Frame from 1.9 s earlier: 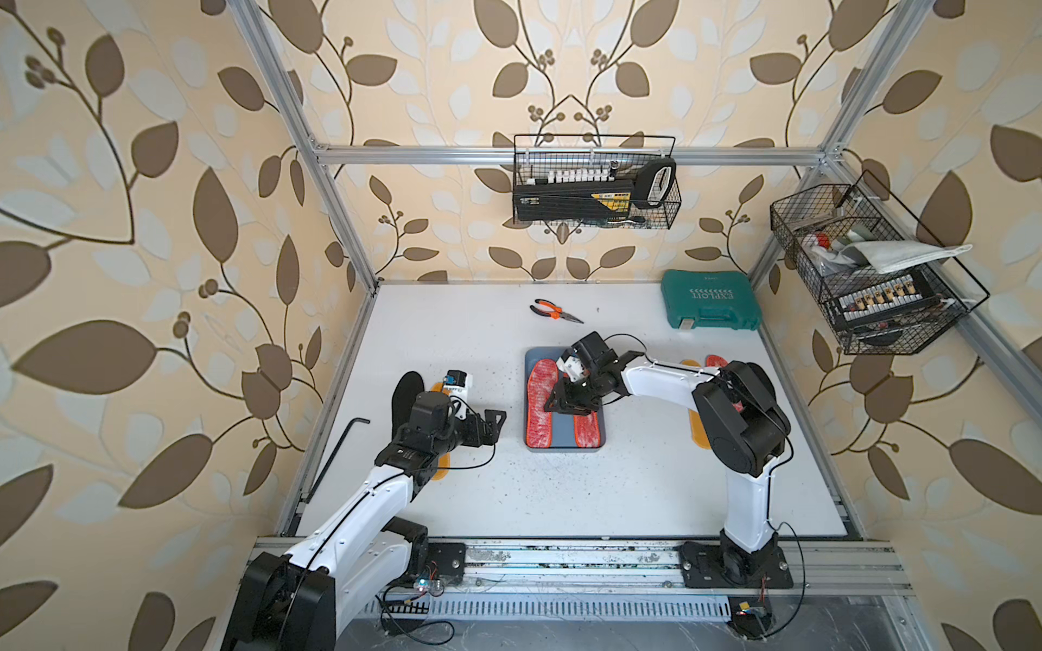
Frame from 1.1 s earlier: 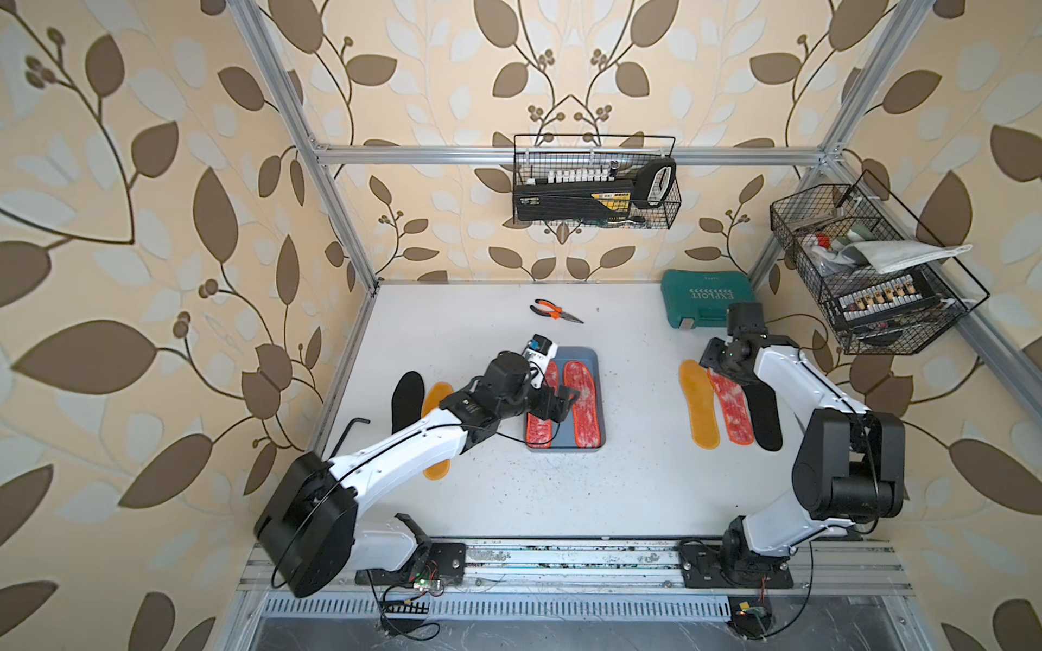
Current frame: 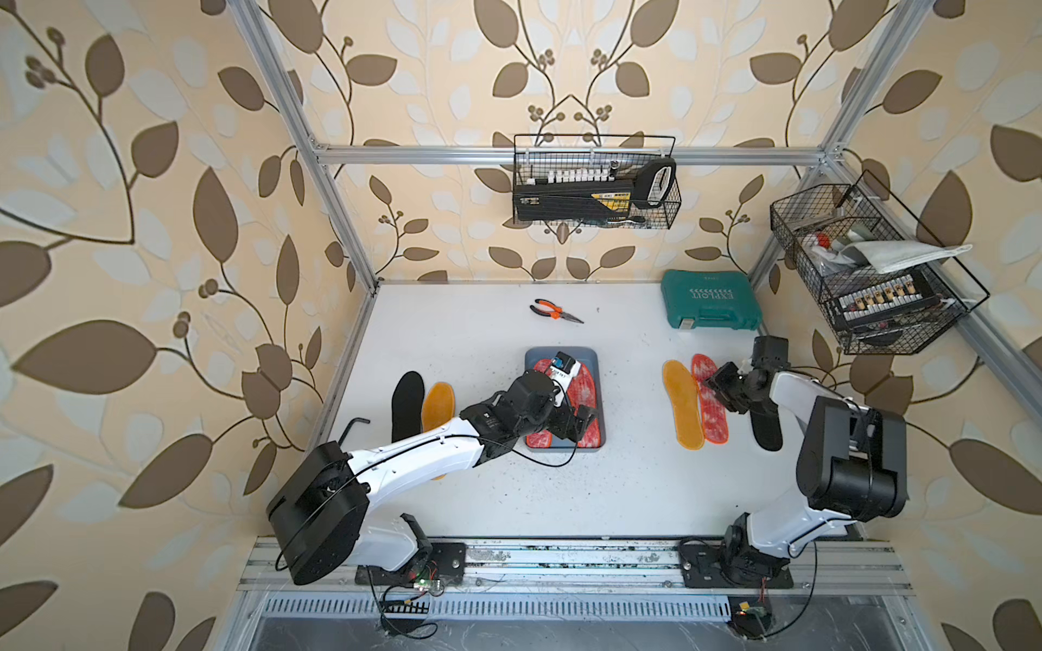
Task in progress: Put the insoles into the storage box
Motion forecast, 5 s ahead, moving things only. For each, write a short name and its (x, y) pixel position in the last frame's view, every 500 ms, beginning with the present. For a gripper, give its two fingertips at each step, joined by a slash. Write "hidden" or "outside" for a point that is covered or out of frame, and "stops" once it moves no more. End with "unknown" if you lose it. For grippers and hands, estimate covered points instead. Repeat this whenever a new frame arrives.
red patterned insole: (710, 399) (710, 398) (711, 396) (712, 394) (716, 386) (697, 374) (679, 379) (677, 381) (668, 381) (622, 378) (568, 391)
robot's left gripper: (562, 394)/(596, 413) (570, 392)/(604, 412) (570, 393)/(603, 412) (571, 394)/(604, 413) (628, 373)/(650, 384) (648, 374)/(662, 376) (660, 373)/(672, 374) (669, 374)/(673, 374) (663, 378)/(664, 378) (592, 356)/(593, 356) (549, 379)/(549, 379)
robot's right gripper: (704, 381)/(715, 395) (714, 389)/(730, 405) (717, 395)/(724, 402) (722, 396)/(722, 397) (727, 385)/(728, 385) (707, 374)/(708, 375) (690, 379)/(690, 380) (688, 379)/(689, 380) (682, 379)/(686, 385) (653, 367)/(670, 376) (612, 384)/(638, 381)

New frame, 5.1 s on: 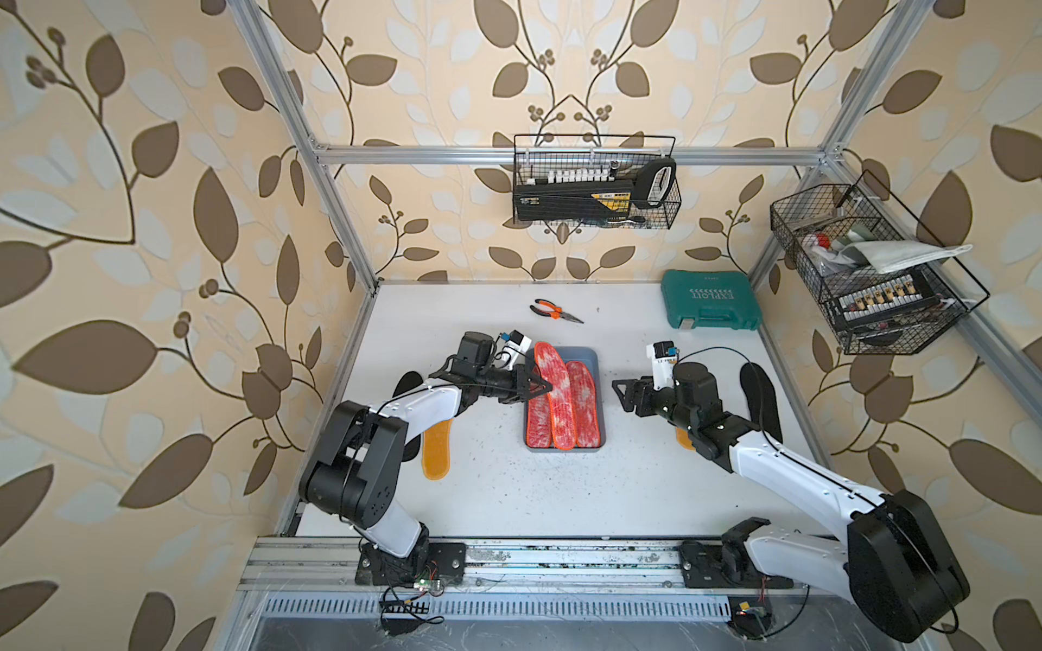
red patterned insole: (557, 394) (572, 391) (580, 394) stops
orange insole: (438, 430) (438, 430) (438, 430) (438, 430) (438, 430) (438, 430) (438, 430) (438, 430) (438, 430) (442, 429) (462, 423)
robot's left gripper: (550, 387)/(551, 387) (568, 386)/(569, 385) (572, 389)/(573, 388) (579, 387)/(580, 386) (579, 388)/(580, 388) (580, 390)/(583, 389) (575, 395)/(585, 389) (567, 378)/(583, 374) (478, 377)/(500, 369) (429, 418)/(449, 402) (455, 422)/(472, 408)
robot's right gripper: (614, 383)/(641, 381) (616, 383)/(643, 382) (615, 382)/(642, 381) (616, 384)/(643, 383) (615, 382)/(643, 381) (615, 382)/(642, 381) (613, 382)/(641, 381) (610, 384)/(638, 383) (585, 393)/(612, 384) (564, 412)/(591, 393) (573, 402)/(602, 384)

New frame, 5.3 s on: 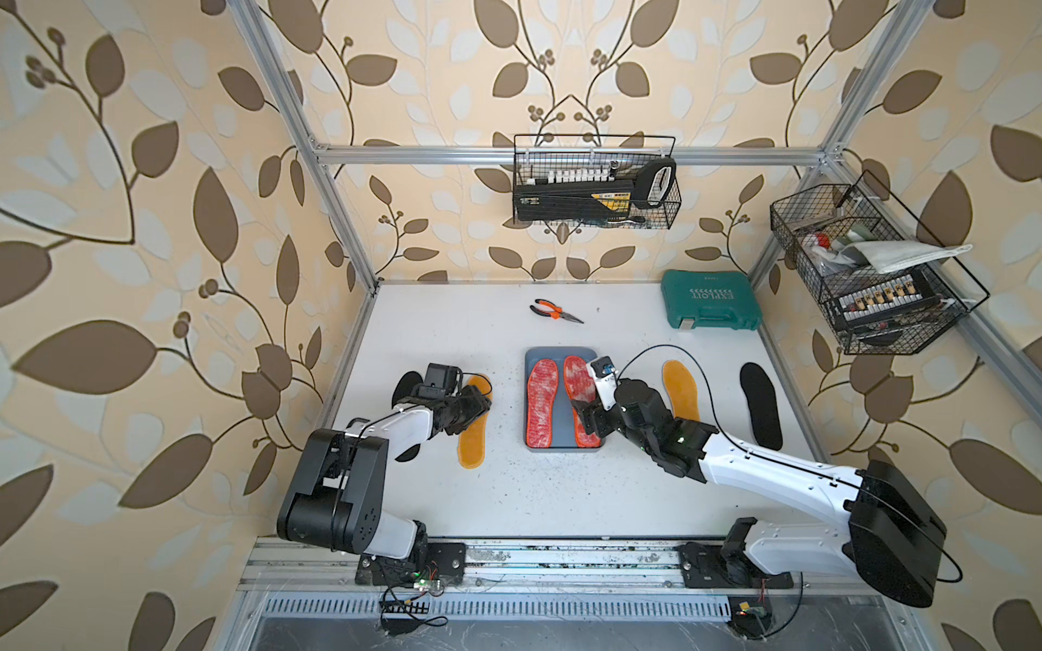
orange insole: (474, 420) (474, 420) (474, 420) (477, 416) (482, 412) (482, 412) (486, 406) (489, 396) (507, 389) (527, 389) (536, 391)
robot's left gripper: (473, 416)/(489, 402) (456, 399)/(476, 384) (457, 423)/(475, 408) (467, 423)/(477, 418) (466, 419)/(471, 417) (461, 416)/(474, 409) (473, 410)/(474, 410) (476, 394)/(477, 394) (495, 389)/(496, 389) (517, 385)/(517, 385) (523, 386)/(524, 386)
robot's right gripper: (573, 402)/(602, 385) (556, 416)/(581, 395) (557, 414)/(584, 393) (559, 413)/(585, 392) (559, 413)/(586, 392) (560, 415)/(587, 394) (561, 414)/(588, 393) (565, 407)/(594, 388) (604, 381)/(642, 374) (608, 380)/(646, 378) (607, 385)/(644, 383)

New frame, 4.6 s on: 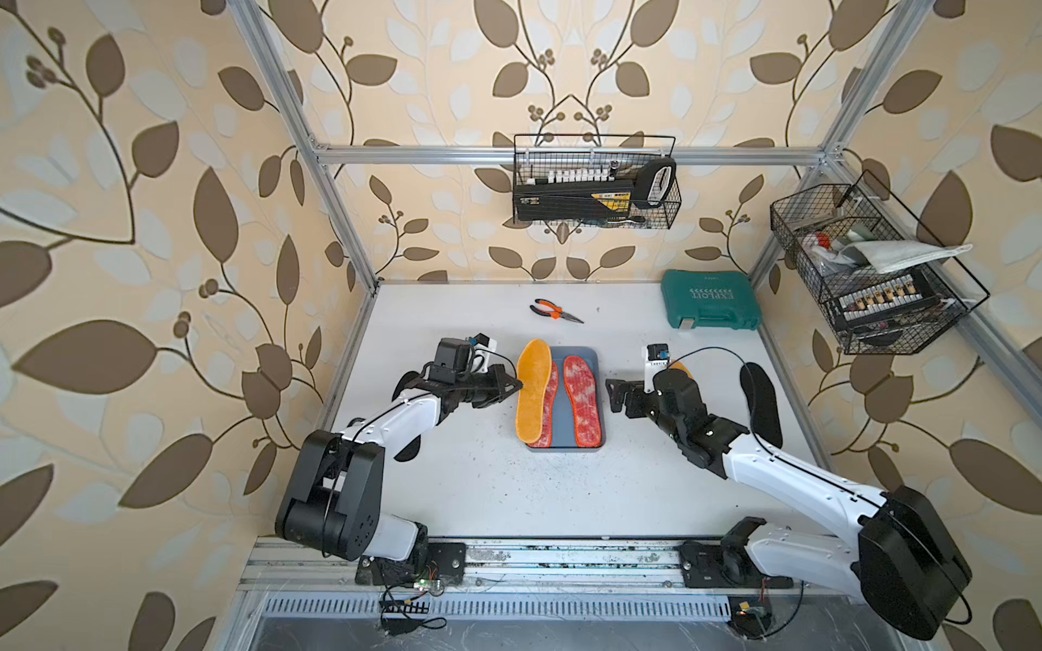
robot's left gripper: (520, 385)/(521, 385) (525, 387)/(525, 387) (528, 392)/(529, 391) (528, 392)/(529, 391) (529, 391)/(530, 391) (530, 393)/(533, 391) (520, 390)/(529, 385) (503, 380)/(522, 377) (528, 397)/(555, 410) stops
robot's right gripper: (607, 382)/(646, 380) (606, 387)/(643, 384) (605, 388)/(643, 385) (605, 388)/(642, 385) (604, 388)/(641, 385) (604, 388)/(641, 385) (604, 388)/(641, 385) (628, 379)/(669, 380) (687, 385)/(716, 404) (682, 395)/(701, 409) (683, 404)/(684, 404)

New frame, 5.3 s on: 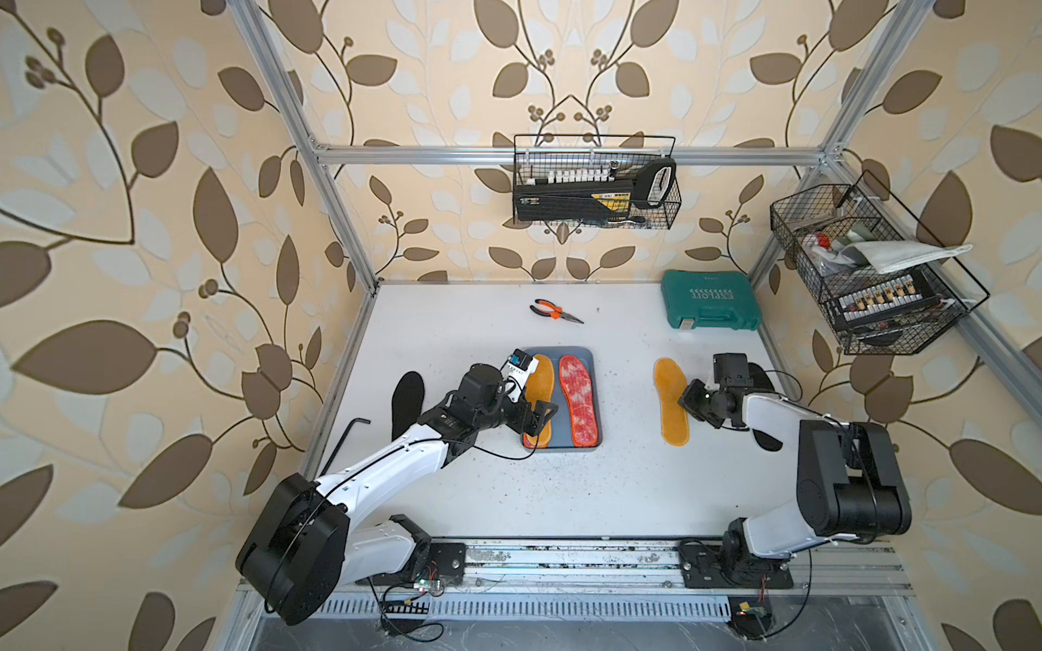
orange insole: (672, 400) (672, 400) (672, 400) (667, 398) (654, 391) (626, 387) (590, 395) (579, 397) stops
robot's left gripper: (526, 390)/(556, 408) (525, 391)/(556, 411) (524, 391)/(555, 412) (526, 393)/(556, 414) (532, 394)/(560, 417) (519, 389)/(550, 412) (507, 383)/(541, 403) (506, 386)/(540, 406) (506, 389)/(540, 408) (504, 390)/(539, 406) (450, 389)/(480, 382)
robot's right gripper: (684, 403)/(685, 404) (683, 397)/(695, 406) (675, 399)/(684, 404) (680, 399)/(681, 400) (666, 390)/(667, 390) (639, 382)/(640, 382) (594, 393)/(594, 394) (592, 392)/(592, 393) (587, 389)/(591, 393) (591, 363)/(602, 368) (617, 381)/(642, 380)

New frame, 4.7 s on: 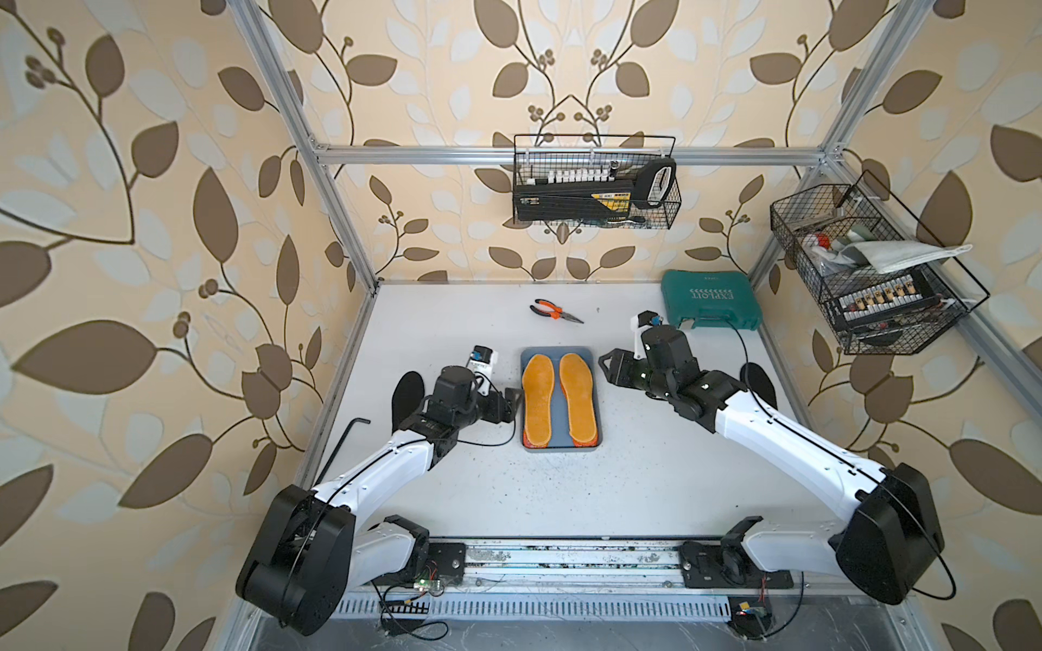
black insole: (407, 415) (407, 415) (407, 415) (412, 417) (412, 417) (412, 417) (414, 416) (426, 418) (445, 432) (448, 436) (458, 431)
robot's left gripper: (491, 385)/(522, 393) (420, 401)/(453, 385) (397, 415)/(427, 392) (439, 411)/(467, 393) (416, 403)/(445, 381) (386, 426)/(410, 399) (397, 418)/(415, 398) (410, 409)/(424, 396) (434, 422)/(451, 407) (387, 455)/(414, 421) (407, 457)/(431, 424)
robot's right gripper: (600, 360)/(618, 364) (617, 396)/(642, 394) (622, 389)/(647, 388) stops

